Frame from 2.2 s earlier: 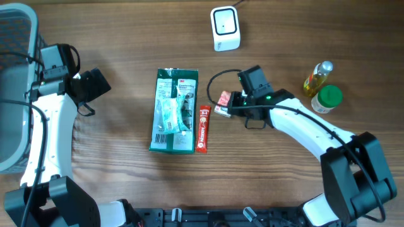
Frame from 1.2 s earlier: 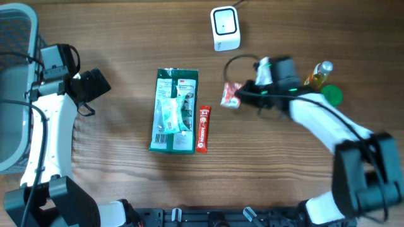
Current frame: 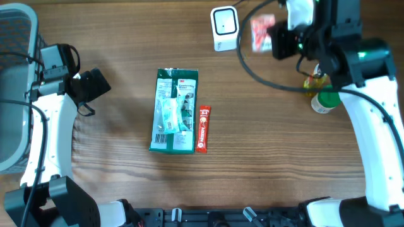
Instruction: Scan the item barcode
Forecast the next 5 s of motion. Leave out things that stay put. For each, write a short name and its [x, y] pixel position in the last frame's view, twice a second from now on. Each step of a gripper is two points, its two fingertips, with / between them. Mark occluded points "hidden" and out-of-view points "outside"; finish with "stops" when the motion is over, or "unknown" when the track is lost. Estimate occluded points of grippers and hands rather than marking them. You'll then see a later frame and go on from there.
small pink tissue pack: [263, 33] hidden [232, 11] hidden [280, 103] [284, 108] hidden hidden [297, 107] stops
red Nescafe stick sachet: [203, 129] [203, 129] [203, 129] [203, 129] [203, 129] [203, 129] [203, 129] [203, 129] [203, 129] [203, 129] [230, 123]
robot's right gripper: [270, 26]/[271, 25] [239, 10]/[239, 9] [231, 12]/[232, 11] [244, 6]/[245, 6] [283, 92]/[283, 92] [271, 98]/[286, 96] [270, 118]/[279, 118] [272, 96]/[285, 96] [190, 114]/[204, 115] [200, 131]/[210, 131] [225, 122]/[231, 123]

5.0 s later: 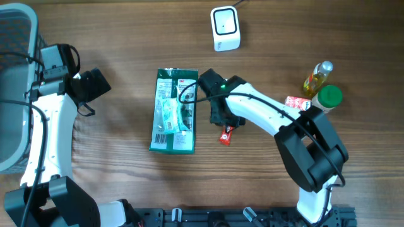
red Nescafe stick sachet: [230, 123] [228, 122] [226, 116] [225, 114] [225, 114] [207, 108] [184, 101] [200, 107] [246, 82] [241, 18] [228, 22]
robot's right gripper: [225, 122]/[231, 123] [225, 124]/[227, 124] [215, 111]/[228, 108] [218, 125]/[229, 125] [220, 125]/[230, 125] [216, 121]/[216, 121] [176, 119]/[176, 119] [213, 106]/[212, 105] [243, 84]/[244, 84] [244, 15]/[244, 15] [226, 43]/[227, 43]

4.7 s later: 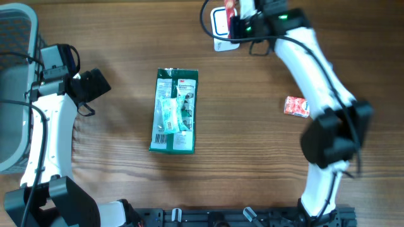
red Nescafe stick sachet: [231, 14] [227, 28] [270, 77] [270, 94] [270, 108] stops
robot's right gripper: [231, 32]/[231, 32] [230, 47]/[230, 47] [270, 93]/[271, 93] [245, 101]/[260, 102] [168, 91]/[184, 86] [168, 105]/[184, 102] [176, 95]/[183, 95] [176, 122]/[179, 122] [171, 116]/[175, 115] [167, 130]/[170, 130] [176, 121]/[181, 120]

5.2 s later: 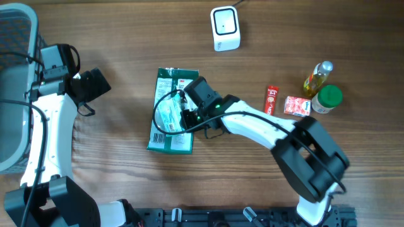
mint green wipes packet: [170, 113] [174, 113] [177, 113] [192, 112] [222, 121] [234, 132] stops
robot's right gripper: [182, 125]/[187, 123] [176, 104]/[189, 100] [175, 110]/[191, 105] [198, 87]/[199, 87] [225, 119]/[231, 127] [225, 110]/[249, 109] [227, 110]/[252, 108] [226, 110]/[251, 107] [235, 117]/[261, 116] [239, 124]/[257, 124] [241, 124]/[257, 126]

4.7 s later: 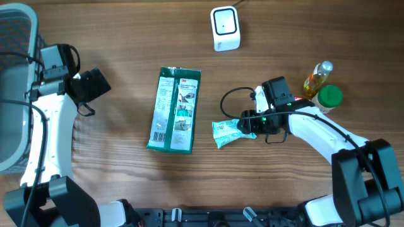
mint green wipes packet: [234, 132] [234, 132] [234, 132] [234, 132] [235, 132] [233, 129] [237, 121] [241, 30] [232, 23] [223, 26] hidden
robot's right gripper: [239, 126]/[255, 127] [241, 126]/[255, 127] [238, 127]/[251, 128] [243, 131]/[247, 131] [244, 131]/[245, 131] [244, 132]/[244, 131] [251, 119]/[252, 118] [253, 27]/[254, 27] [235, 5]/[236, 4] [221, 24]/[221, 23] [226, 35]/[227, 34]

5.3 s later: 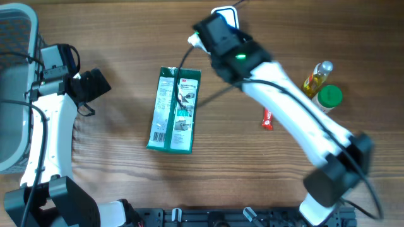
red Nescafe stick sachet: [270, 108] [270, 108] [270, 108] hidden [282, 105] stops
mint green wipes packet: hidden [237, 108] [245, 108] [269, 108] stops
green 3M gloves package: [175, 110] [175, 110] [175, 110] [175, 110] [175, 110] [183, 111] [197, 113] [201, 114] stops
robot's right gripper: [234, 47]/[235, 46] [237, 101]/[247, 94] [229, 88]/[230, 88] [263, 117]/[264, 117] [194, 93]/[216, 92] [187, 117]/[215, 111] [205, 115]/[234, 109] [201, 120]/[224, 118] [198, 121]/[222, 119] [192, 119]/[219, 116] [198, 122]/[220, 121]

